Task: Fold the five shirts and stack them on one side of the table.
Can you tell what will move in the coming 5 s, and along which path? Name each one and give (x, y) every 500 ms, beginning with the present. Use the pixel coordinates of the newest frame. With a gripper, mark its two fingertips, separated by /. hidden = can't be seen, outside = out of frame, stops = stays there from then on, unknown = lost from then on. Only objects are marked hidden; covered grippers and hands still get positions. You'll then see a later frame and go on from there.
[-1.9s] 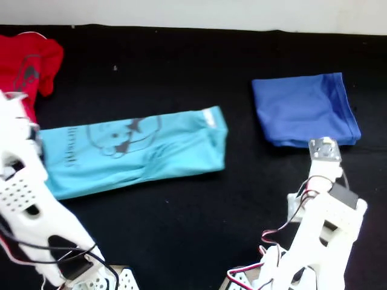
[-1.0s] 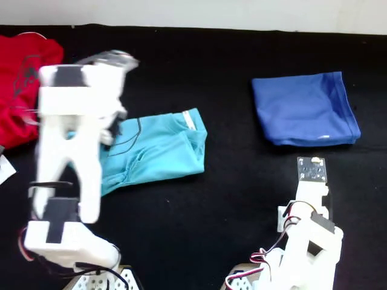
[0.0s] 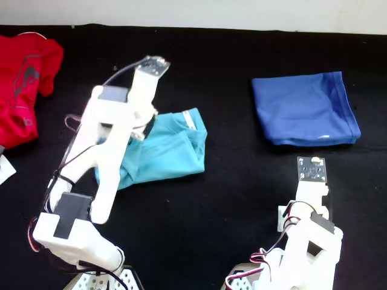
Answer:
turquoise shirt: (149, 149) (155, 147) (161, 145) (163, 145) (165, 144) stops
left gripper: (136, 140)/(140, 140) (162, 132)/(166, 133) (188, 124)/(192, 125) (171, 128)/(175, 128) (188, 142)/(192, 142) (202, 137)/(206, 138) (200, 132)/(204, 133) (198, 127)/(202, 129) (181, 115)/(185, 116) (192, 116)/(197, 117) (150, 120)/(155, 121)

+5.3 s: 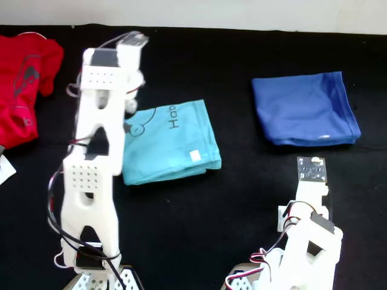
turquoise shirt: (167, 143) (164, 142) (163, 142) (163, 142) (162, 143) (161, 144) (161, 144) (161, 144) (161, 144) (161, 144) (181, 140)
left gripper: (125, 123)/(129, 123) (118, 130)/(123, 131) (104, 127)/(109, 127) (114, 154)/(119, 154) (116, 168)/(120, 167) (117, 182)/(122, 181) (106, 191)/(111, 190) (95, 200)/(99, 199) (88, 206)/(93, 204) stops
right gripper: (281, 228)/(287, 230) (281, 228)/(287, 230) (281, 228)/(287, 230) (281, 228)/(287, 230) (281, 228)/(287, 230) (281, 228)/(287, 230) (277, 206)/(288, 208) (273, 185)/(290, 187) (246, 161)/(267, 162) (184, 134)/(207, 132) (203, 130)/(220, 129)

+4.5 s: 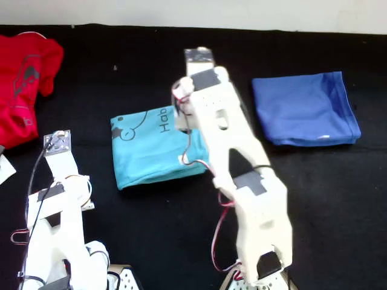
turquoise shirt: (161, 144) (181, 140) (200, 135) (220, 130) (248, 121) (277, 113) (301, 107) (304, 108) (306, 108) stops
right gripper: (184, 134)/(207, 132) (203, 130)/(220, 129) (221, 127)/(232, 126) (239, 123)/(245, 123) (267, 117)/(273, 117) (295, 110)/(301, 112) (319, 104)/(325, 106) (324, 100)/(330, 102) (321, 95)/(329, 97) (322, 102)/(333, 105) (321, 101)/(334, 103)

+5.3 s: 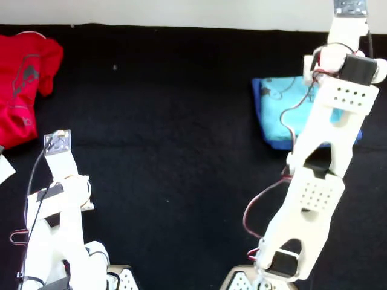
gray shirt with white print: (1, 150) (1, 150) (1, 150) (1, 150) (1, 150) (1, 149) (2, 147) (3, 144) (35, 145) (86, 165) (104, 175)
left gripper: (88, 206)/(93, 204) (88, 207)/(92, 205) (88, 207)/(92, 205) (54, 203)/(59, 199) (3, 196)/(11, 189) outside outside (0, 159)/(4, 156) (48, 138)/(54, 135) (117, 143)/(124, 144) (83, 156)/(96, 154)
right gripper: (307, 84)/(323, 86) (254, 145)/(272, 146) (242, 222)/(259, 222) stops

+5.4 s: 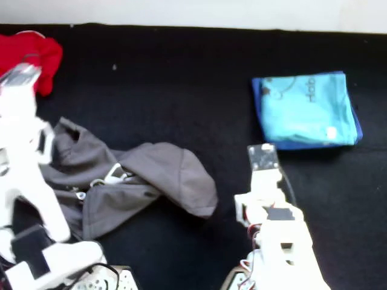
gray shirt with white print: (113, 179) (113, 179) (113, 179) (113, 179) (113, 178) (114, 178) (114, 177) (126, 167) (141, 160) (144, 158) (144, 158)
left gripper: (34, 166)/(55, 161) (32, 205)/(50, 200) (68, 211)/(84, 208) (65, 203)/(77, 201) (52, 193)/(57, 191) (59, 203)/(64, 202) (66, 214)/(71, 212) (81, 205)/(89, 205) (104, 188)/(116, 189) (122, 178)/(137, 181) (135, 172)/(153, 176)
right gripper: (242, 222)/(259, 222) (242, 222)/(259, 222) (242, 222)/(259, 222) (241, 222)/(258, 222) (234, 216)/(249, 215) (216, 200)/(226, 199) (198, 184)/(204, 182) (218, 150)/(226, 148) (245, 131)/(258, 129) (256, 146)/(273, 145) (260, 168)/(280, 168)

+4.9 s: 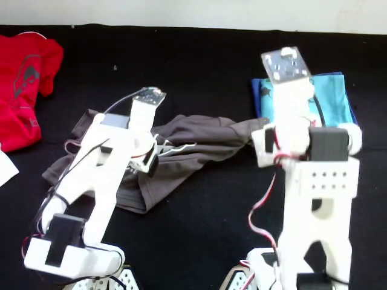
gray shirt with white print: (144, 158) (144, 158) (144, 156) (150, 165) (151, 166) (151, 164) (151, 160) stops
left gripper: (134, 172)/(152, 175) (138, 175)/(157, 181) (141, 167)/(146, 169) (118, 202)/(124, 202) (100, 196)/(112, 205) (95, 167)/(107, 173) (93, 133)/(105, 134) (84, 112)/(97, 110) (78, 145)/(94, 146) (91, 204)/(108, 210) (97, 216)/(115, 224)
right gripper: (261, 165)/(281, 165) (257, 181)/(276, 181) (255, 187)/(274, 187) (243, 186)/(262, 185) (235, 195)/(254, 192) stops

